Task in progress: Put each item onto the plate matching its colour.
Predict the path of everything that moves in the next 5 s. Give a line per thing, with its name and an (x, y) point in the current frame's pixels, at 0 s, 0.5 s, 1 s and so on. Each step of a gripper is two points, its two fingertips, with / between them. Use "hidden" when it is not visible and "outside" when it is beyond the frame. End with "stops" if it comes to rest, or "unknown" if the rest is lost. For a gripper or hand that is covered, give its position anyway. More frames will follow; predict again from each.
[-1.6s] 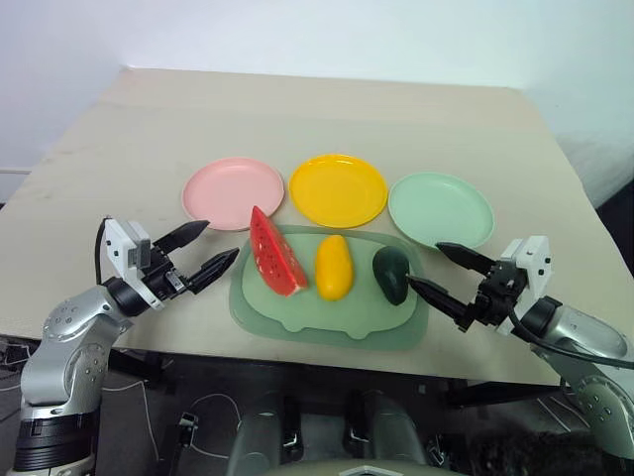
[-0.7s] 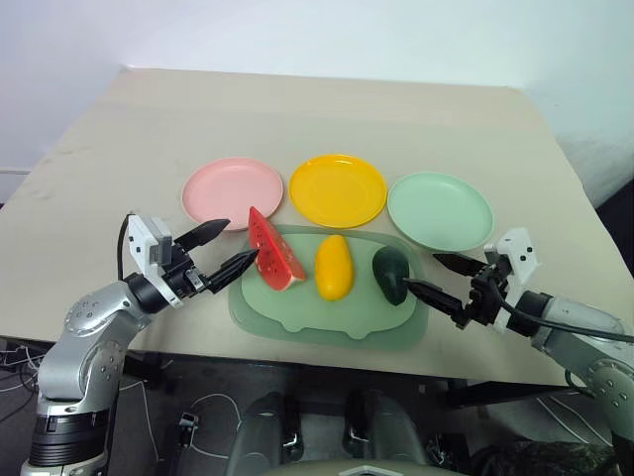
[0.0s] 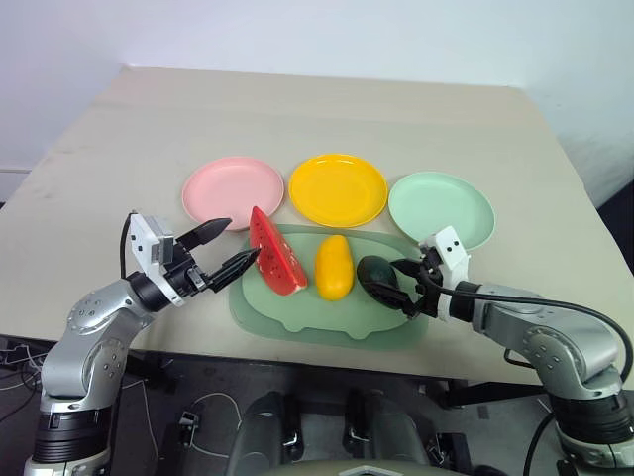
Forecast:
red watermelon slice: (274, 257) (273, 257) (272, 257) (267, 256) (267, 256) (266, 256) (263, 257) (262, 258) (262, 258) (258, 258) (256, 259)
yellow mango: (334, 268) (333, 268) (332, 268) (327, 267) (328, 267) (327, 267) (324, 267) (326, 265) (334, 259) (349, 195) (326, 190)
dark green avocado: (378, 280) (403, 249) (428, 217) (435, 214) (435, 210) (438, 207) (438, 208) (435, 210) (430, 208) hidden hidden
right gripper: (390, 262)/(365, 284) (412, 233)/(386, 254) (433, 205)/(408, 224) (440, 202)/(416, 221) (411, 212)/(384, 229) (371, 229)/(340, 243) (346, 243)/(313, 255) (341, 248)/(310, 263) (342, 245)/(316, 262) (355, 186)/(332, 199) (331, 179)/(308, 192)

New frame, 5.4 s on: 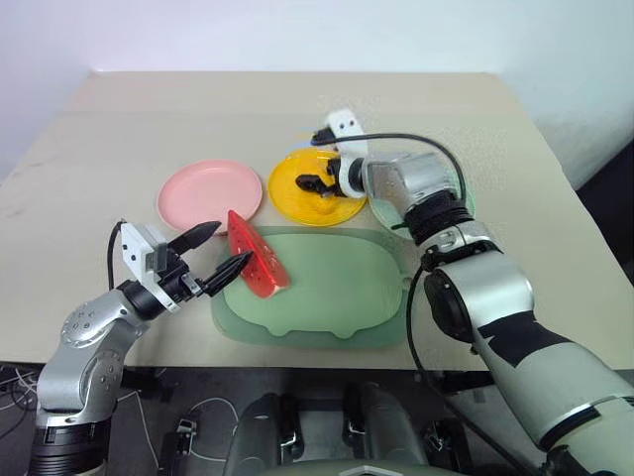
red watermelon slice: (255, 260) (257, 259) (263, 257) (265, 257) (267, 256) (270, 254) (270, 254) (270, 255) (269, 255) (259, 242) (227, 188)
yellow mango: (316, 184) (322, 185) (329, 185) (332, 185) stops
dark green avocado: hidden (422, 206) hidden hidden hidden hidden hidden (435, 208) stops
left gripper: (221, 223)/(253, 252) (230, 209)/(265, 236) (236, 218)/(274, 238) (231, 219)/(271, 229) (236, 228)/(273, 238) (253, 229)/(289, 237) (250, 228)/(280, 238) (253, 237)/(283, 249) (256, 241)/(284, 254) (251, 233)/(274, 244) (216, 184)/(241, 191)
right gripper: (322, 167)/(296, 180) (347, 163)/(320, 188) (362, 206)/(342, 242) (376, 199)/(353, 234) (381, 194)/(359, 230) (382, 189)/(359, 225) (386, 188)/(362, 221) (375, 203)/(353, 238) (372, 221)/(350, 259) stops

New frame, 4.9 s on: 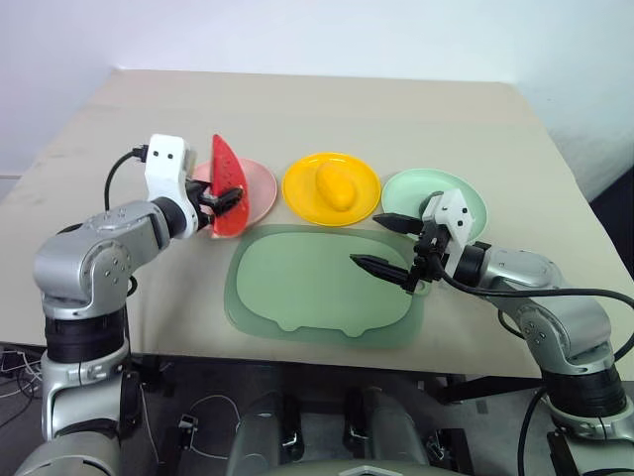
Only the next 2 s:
left gripper: (218, 184)/(242, 191) (209, 181)/(236, 189) (202, 174)/(238, 181) (202, 159)/(240, 177) (203, 204)/(234, 234)
right gripper: (372, 217)/(350, 256) (370, 219)/(347, 257) (370, 222)/(347, 261) (376, 223)/(352, 259) (393, 221)/(366, 253)

